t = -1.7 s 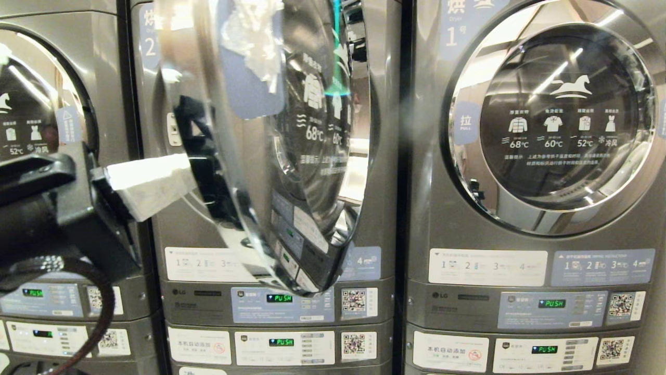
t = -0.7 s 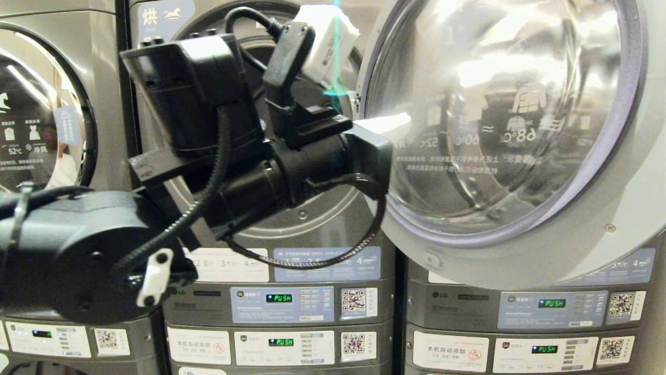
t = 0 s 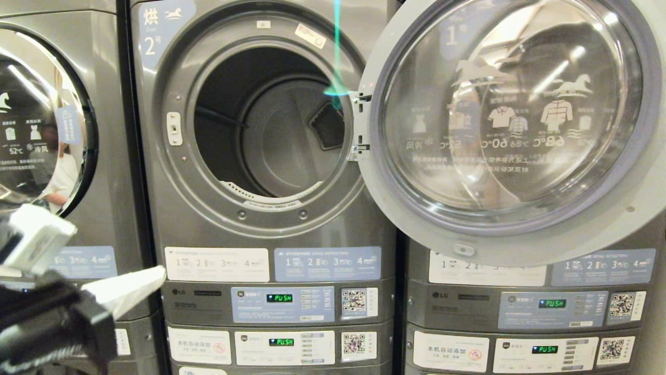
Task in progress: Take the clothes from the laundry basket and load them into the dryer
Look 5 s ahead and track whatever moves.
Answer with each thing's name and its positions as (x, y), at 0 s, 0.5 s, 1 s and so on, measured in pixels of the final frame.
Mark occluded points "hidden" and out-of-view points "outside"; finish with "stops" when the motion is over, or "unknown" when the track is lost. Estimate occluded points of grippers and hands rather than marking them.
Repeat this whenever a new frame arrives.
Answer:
round glass dryer door: (520, 121) (517, 118) (517, 118) (517, 118) (517, 118) (517, 118) (517, 118) (520, 114) (525, 108) (531, 104) (537, 103)

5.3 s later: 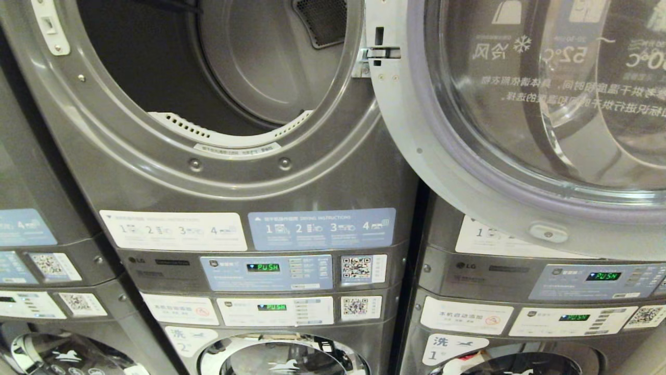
round glass dryer door: (542, 102) (543, 101) (545, 100) (546, 99) (547, 97) (547, 96) (548, 94) (550, 92) (551, 89) (552, 87) (553, 84)

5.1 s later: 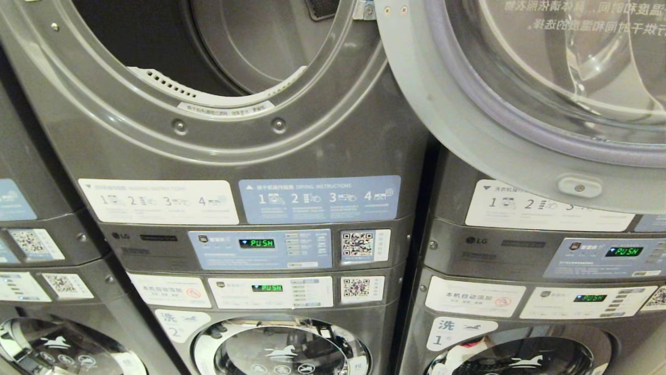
round glass dryer door: (554, 83) (556, 77) (559, 68) (563, 54) (575, 37) hidden hidden hidden hidden hidden hidden

